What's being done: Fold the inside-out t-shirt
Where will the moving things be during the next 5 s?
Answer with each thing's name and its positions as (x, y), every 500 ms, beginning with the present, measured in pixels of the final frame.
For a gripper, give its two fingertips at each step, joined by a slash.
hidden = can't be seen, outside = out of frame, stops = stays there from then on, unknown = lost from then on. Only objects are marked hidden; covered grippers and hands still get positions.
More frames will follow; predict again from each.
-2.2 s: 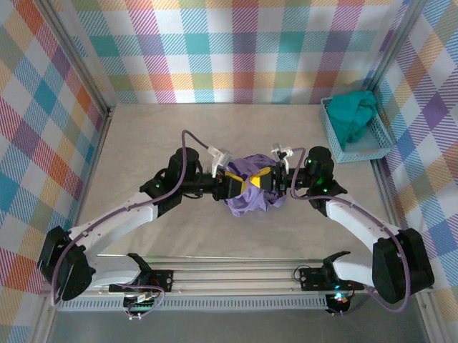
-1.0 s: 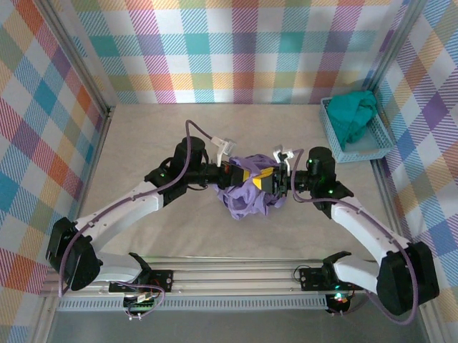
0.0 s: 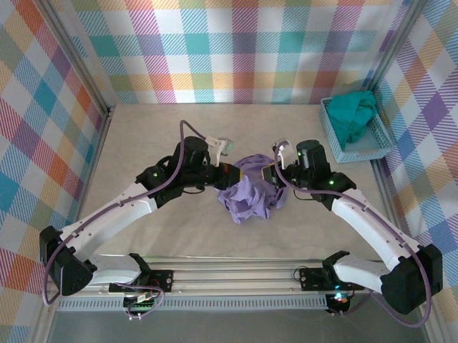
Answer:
robot's left gripper: (242, 174)/(242, 174) (243, 169)/(243, 169) (245, 168)/(246, 169) (208, 161)/(220, 160) (232, 173)/(241, 169) (236, 163)/(236, 163) (229, 165)/(236, 162) (239, 174)/(248, 169) (249, 173)/(250, 172) (233, 157)/(233, 157) (230, 164)/(230, 164)
robot's right gripper: (263, 170)/(266, 168) (247, 189)/(256, 179) (246, 176)/(246, 176) (246, 174)/(246, 174) (249, 177)/(249, 176) (256, 179)/(257, 177) (258, 182)/(258, 182) (254, 185)/(254, 185) (253, 186)/(254, 186) (249, 202)/(252, 194) (246, 190)/(248, 184)

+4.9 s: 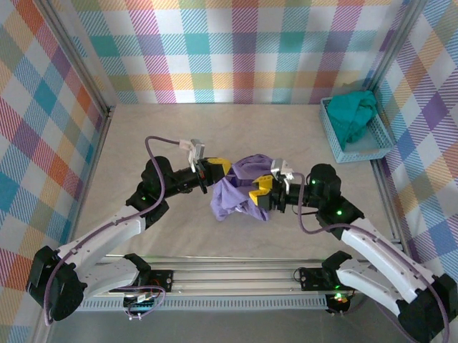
robot's left gripper: (230, 164)/(230, 164) (232, 165)/(232, 165) (232, 167)/(232, 167) (230, 167)/(231, 167) (227, 165)/(228, 166) (211, 168)/(222, 174) (224, 184)/(237, 192) (223, 177)/(223, 177) (210, 174)/(221, 178) (216, 179)/(226, 183) (228, 174)/(233, 176)
robot's right gripper: (250, 194)/(253, 185) (238, 183)/(241, 177) (238, 173)/(239, 170) (241, 173)/(243, 171) (241, 173)/(241, 173) (236, 166)/(236, 166) (238, 162)/(238, 162) (247, 168)/(247, 168) (234, 167)/(234, 167) (230, 160)/(230, 160) (229, 159)/(230, 159)

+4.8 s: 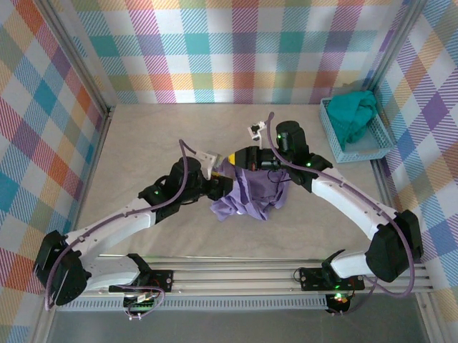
purple t-shirt: (250, 189) (247, 188) (244, 188) (238, 198) (238, 198) (238, 198) (234, 198) (231, 198) (229, 195) (230, 189) (229, 185)
robot's left gripper: (223, 177)/(232, 181) (227, 175)/(228, 175) (186, 204)/(199, 207) (183, 193)/(201, 192) (198, 186)/(215, 182) (212, 169)/(223, 166) (213, 138)/(213, 138) (183, 141)/(183, 141) (189, 162)/(190, 162) (190, 149)/(190, 149) (185, 150)/(186, 150)
robot's right gripper: (229, 159)/(230, 159) (231, 161)/(232, 161) (216, 217)/(219, 216) (222, 208)/(227, 202) (246, 172)/(263, 169) (251, 175)/(253, 174) (262, 137)/(263, 136) (272, 167)/(282, 162) (236, 189)/(247, 178) (223, 170)/(235, 158) (223, 156)/(224, 155)

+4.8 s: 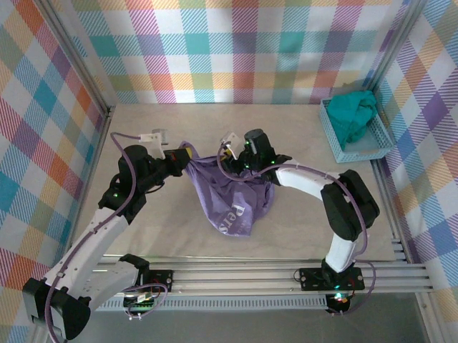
purple t-shirt: (231, 189) (227, 179) (223, 168) (220, 156) (227, 174) (227, 174) (226, 175) (225, 180) (227, 181) stops
robot's left gripper: (189, 150)/(189, 150) (185, 142)/(185, 142) (178, 126)/(178, 126) (174, 100)/(174, 100) (181, 133)/(199, 131) (222, 196)/(238, 203) (223, 201)/(223, 201) (190, 173)/(190, 173) (188, 183)/(200, 184) (209, 201)/(222, 206) (209, 186)/(224, 190)
robot's right gripper: (219, 161)/(224, 154) (247, 121)/(248, 121) (260, 121)/(261, 121) (254, 120)/(255, 119) (268, 118)/(274, 116) (247, 171)/(259, 167) (247, 176)/(247, 176) (239, 170)/(239, 170) (241, 174)/(242, 174) (244, 174)/(244, 174) (246, 177)/(247, 177)

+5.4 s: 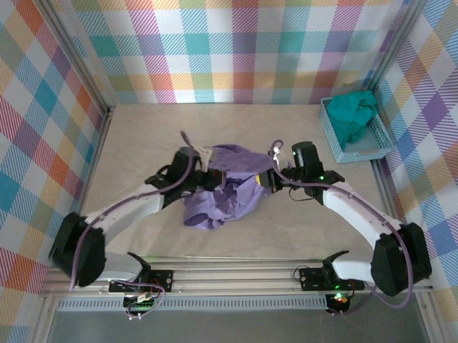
robot's left gripper: (221, 175)/(221, 175) (222, 169)/(222, 169) (222, 170)/(222, 170) (192, 158)/(202, 157) (196, 176)/(209, 178) (212, 184)/(218, 184) (212, 163)/(212, 163) (216, 164)/(216, 164) (215, 169)/(215, 169) (204, 163)/(204, 163) (187, 163)/(196, 163)
robot's right gripper: (257, 178)/(258, 177) (255, 176)/(265, 170) (234, 186)/(240, 178) (232, 181)/(232, 180) (230, 180)/(231, 179) (231, 178)/(232, 178) (245, 175)/(246, 174) (249, 173)/(257, 168) (234, 186)/(240, 173) (227, 177)/(228, 176) (225, 181)/(225, 181)

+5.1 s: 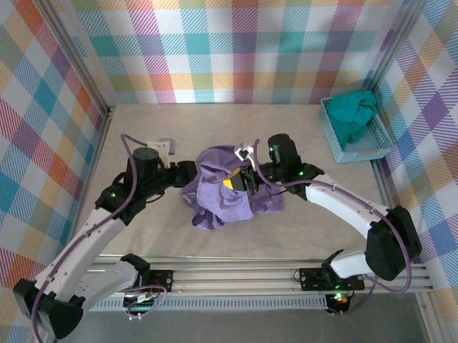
robot's left gripper: (183, 166)/(195, 165) (208, 168)/(215, 166) (218, 167)/(218, 167) (217, 167)/(217, 167) (184, 171)/(196, 171) (191, 180)/(202, 181) (209, 176)/(210, 176) (201, 166)/(201, 166) (207, 170)/(207, 170) stops
robot's right gripper: (225, 182)/(225, 181) (225, 182)/(225, 181) (235, 183)/(236, 178) (234, 180)/(234, 180) (220, 175)/(220, 175) (218, 174)/(218, 173) (220, 174)/(220, 174) (234, 175)/(234, 175) (236, 183)/(240, 178) (232, 184)/(236, 174) (223, 174)/(223, 174)

